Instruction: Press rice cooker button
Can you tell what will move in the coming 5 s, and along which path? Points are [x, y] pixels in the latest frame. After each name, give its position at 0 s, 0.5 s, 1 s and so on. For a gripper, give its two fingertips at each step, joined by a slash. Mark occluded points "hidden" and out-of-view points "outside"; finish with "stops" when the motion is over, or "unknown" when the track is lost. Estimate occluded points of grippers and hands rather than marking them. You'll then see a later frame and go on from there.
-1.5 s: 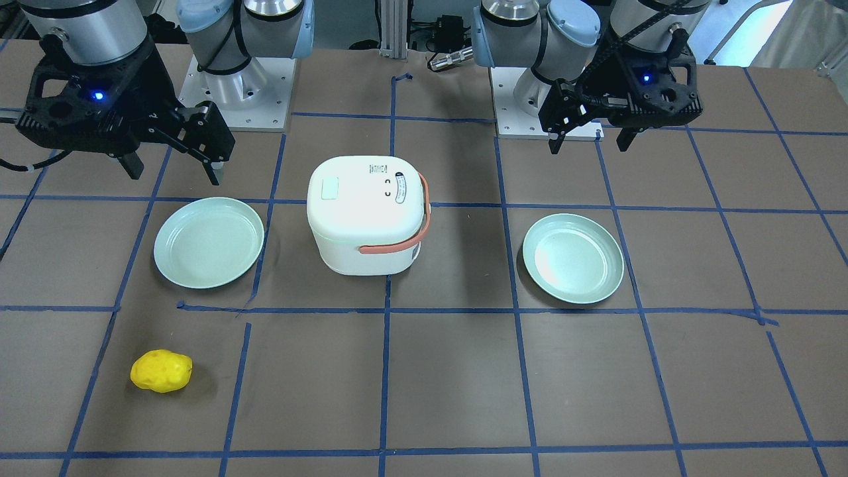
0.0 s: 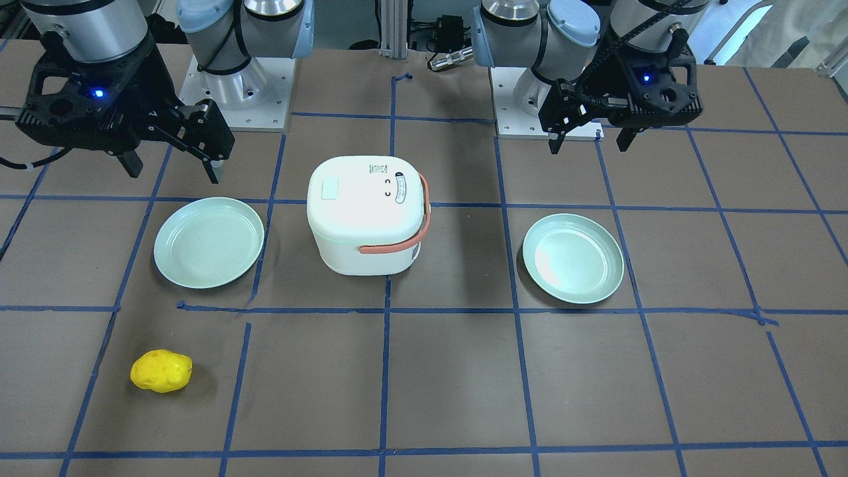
white rice cooker lid: [366, 199] [366, 199] [366, 199] [366, 199] [366, 199] [366, 199] [366, 199] [375, 191] [391, 178] [407, 165] [415, 159]
robot's right gripper: [214, 179]/[141, 172] [217, 179]/[144, 172] [255, 177]/[214, 175] [295, 175]/[295, 175] [312, 183]/[312, 183] [321, 185]/[321, 185] [325, 189]/[325, 189] [325, 191]/[313, 190] [297, 188]/[234, 182] [234, 182]/[162, 175] [230, 183]/[157, 177]

